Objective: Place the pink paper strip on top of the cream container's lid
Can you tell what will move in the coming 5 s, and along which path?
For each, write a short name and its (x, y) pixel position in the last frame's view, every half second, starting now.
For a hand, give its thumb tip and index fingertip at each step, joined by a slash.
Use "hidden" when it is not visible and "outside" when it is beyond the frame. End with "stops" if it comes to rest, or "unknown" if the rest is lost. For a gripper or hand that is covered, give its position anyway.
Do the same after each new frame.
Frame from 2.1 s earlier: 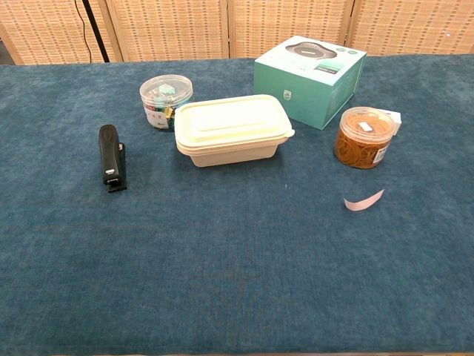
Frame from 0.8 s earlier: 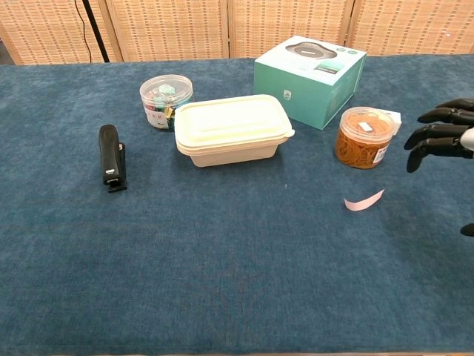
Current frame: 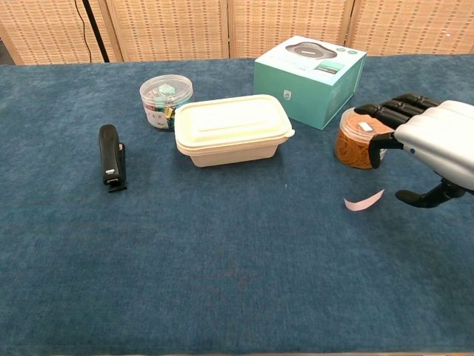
pink paper strip: (364, 202) (364, 202) (364, 202) (364, 202) (361, 200) (361, 199) (360, 187) (325, 137) (276, 106) (248, 101) (236, 104)
right robot hand: (397, 194)/(376, 167) (372, 198)/(353, 175) (373, 201)/(357, 182) (373, 201)/(366, 188) (370, 195)/(367, 192) (370, 194)/(368, 193) (370, 182)/(367, 180) (335, 132)/(332, 129) (286, 100)/(283, 98) (258, 96)/(256, 94) (246, 100)/(243, 98)

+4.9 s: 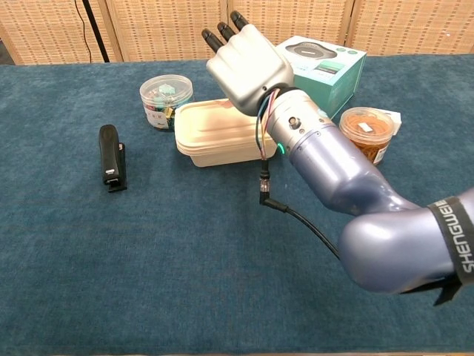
pink paper strip: (237, 102) (234, 109) (235, 110) hidden (241, 113) stops
left robot hand: outside outside outside outside outside outside outside (73, 61)/(61, 18) (177, 79)/(168, 62) (225, 102)/(207, 82) (254, 126)/(233, 103)
right robot hand: (247, 99)/(244, 96) (244, 105)/(240, 103) (247, 106)/(232, 97) (271, 90)/(250, 62) (322, 54)/(307, 4) (413, 82)/(422, 0) outside outside outside outside outside

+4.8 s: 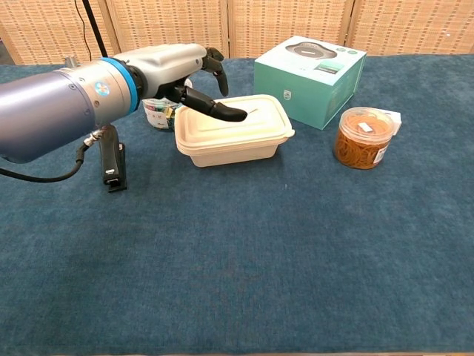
pink paper strip: (241, 113) (241, 113) (240, 113) (232, 111) (223, 107) (220, 106) (218, 106) (218, 106) (222, 107) (228, 111) (229, 111)
left robot hand: (245, 116)/(225, 94) (264, 139)/(241, 113) (252, 135)/(230, 112) (241, 138)/(221, 114) (233, 142)/(214, 119) (228, 145)/(211, 120) (224, 147)/(208, 122) (226, 138)/(209, 113) (232, 136)/(214, 112) (238, 142)/(219, 118) (236, 140)/(217, 117)

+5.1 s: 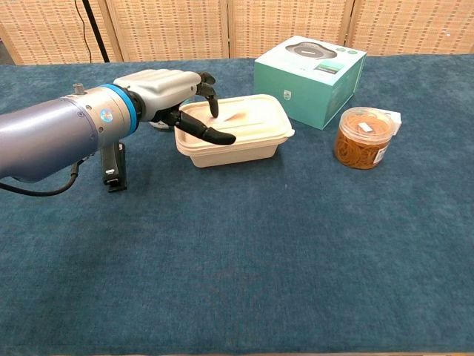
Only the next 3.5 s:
left robot hand: (235, 139)/(216, 116) (236, 142)/(217, 120) (229, 140)/(211, 118) (232, 144)/(214, 121) (227, 145)/(209, 122) (219, 139)/(201, 118) (196, 108)/(190, 47) (11, 116)/(11, 7)

